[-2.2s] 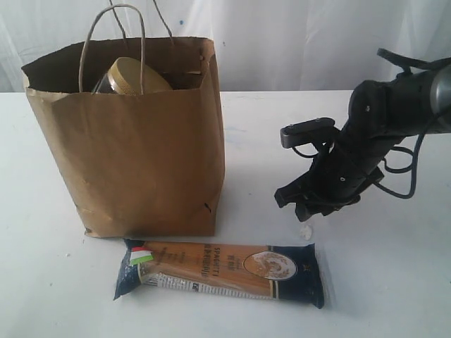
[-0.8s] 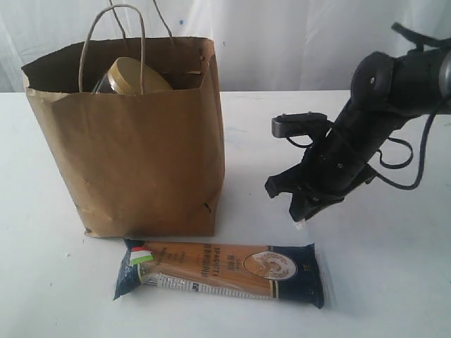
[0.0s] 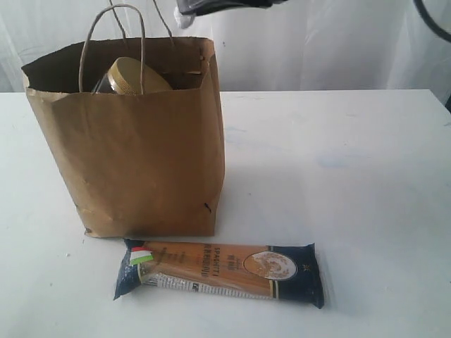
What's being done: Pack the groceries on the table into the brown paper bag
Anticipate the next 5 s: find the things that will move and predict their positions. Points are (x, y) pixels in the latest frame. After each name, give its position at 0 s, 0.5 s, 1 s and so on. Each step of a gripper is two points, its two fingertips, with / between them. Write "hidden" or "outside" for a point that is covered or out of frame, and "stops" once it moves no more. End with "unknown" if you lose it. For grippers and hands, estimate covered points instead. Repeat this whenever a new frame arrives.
robot's right gripper: (184, 6)/(188, 7) (180, 43)/(184, 43) (173, 61)/(184, 62) (196, 12)/(197, 12) (194, 121)/(194, 121) (223, 273)/(223, 273) (236, 297)/(236, 297) (198, 270)/(202, 259) (153, 264)/(185, 198) (155, 289)/(184, 221) (163, 307)/(184, 240)

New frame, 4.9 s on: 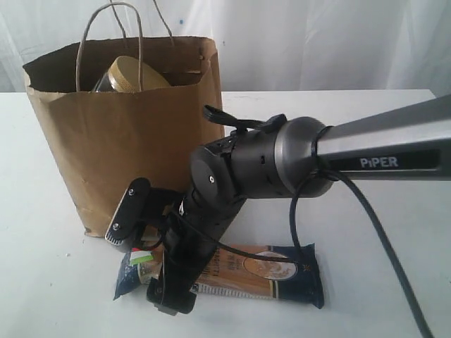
spaghetti packet: (221, 272) (221, 274) (231, 292) (193, 258) (134, 181) (151, 56) (190, 8) (205, 14) (182, 20) (171, 58) (168, 80)
robot's right gripper: (163, 307)/(185, 240) (173, 292)/(183, 262) (180, 301)/(192, 274) (156, 246)/(173, 223) (79, 116)/(110, 101) outside outside outside outside outside (128, 19)/(150, 9)

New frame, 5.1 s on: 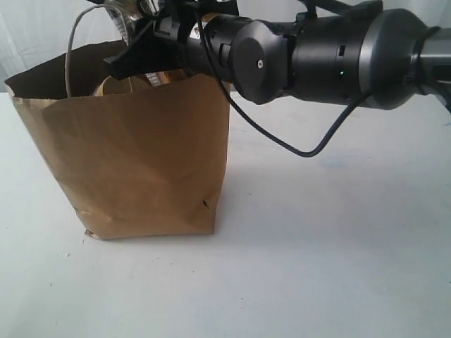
spaghetti packet: (168, 83) (168, 89) (168, 94) stops
robot's right gripper: (128, 31)/(150, 21) (130, 45)/(150, 35) (122, 34)/(154, 18) (123, 16)/outside (130, 22)/(165, 3) outside (419, 39)/(419, 39) outside outside outside outside

